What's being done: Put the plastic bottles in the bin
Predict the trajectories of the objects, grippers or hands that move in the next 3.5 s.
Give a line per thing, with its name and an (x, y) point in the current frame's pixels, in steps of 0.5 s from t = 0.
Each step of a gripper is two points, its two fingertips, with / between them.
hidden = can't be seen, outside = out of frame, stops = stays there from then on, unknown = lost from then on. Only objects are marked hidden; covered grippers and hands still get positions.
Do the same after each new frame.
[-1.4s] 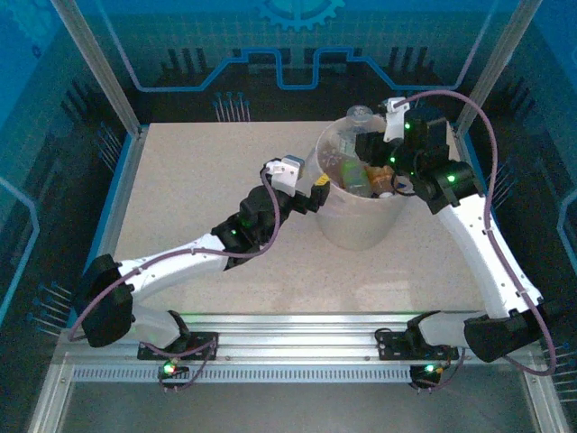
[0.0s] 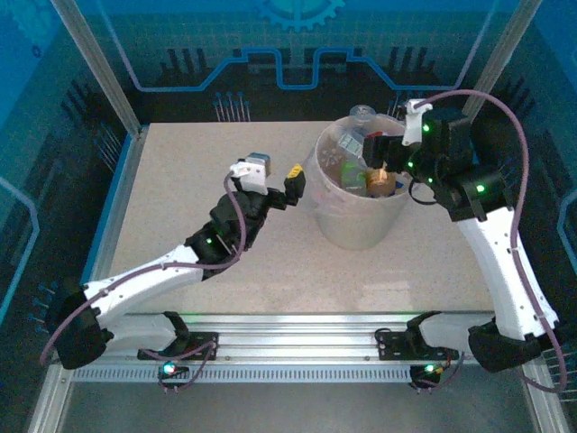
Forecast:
white bin with plastic liner: (365, 180) (365, 180) (365, 180) (359, 178) (354, 176) (348, 174) (342, 173) (337, 172)
amber bottle with red label: (380, 165) (380, 165) (380, 165) (374, 163) (368, 161) (362, 159) (355, 158) (348, 156)
bottle with green label: (353, 178) (353, 178) (353, 178) (347, 176) (341, 174) (336, 171) (330, 169) (324, 166)
clear bottle with white label: (353, 146) (354, 146) (354, 146) (348, 144) (342, 142) (333, 141) (320, 139) (308, 137)
clear plastic bottle: (362, 124) (362, 124) (362, 124) (355, 123) (348, 121) (341, 121) (335, 120) (329, 119)
robot's left gripper: (259, 159)/(296, 165) (194, 183)/(232, 180) (166, 204)/(204, 195) (165, 208)/(199, 198) (165, 208)/(197, 198) (167, 204)/(199, 197) (184, 203)/(214, 202) (193, 200)/(221, 202)
robot's right gripper: (370, 143)/(401, 141) (422, 189)/(465, 198) (431, 219)/(468, 233) (419, 208)/(452, 220) (407, 198)/(439, 206) (393, 195)/(424, 198) (380, 201)/(411, 200) (380, 200)/(411, 198)

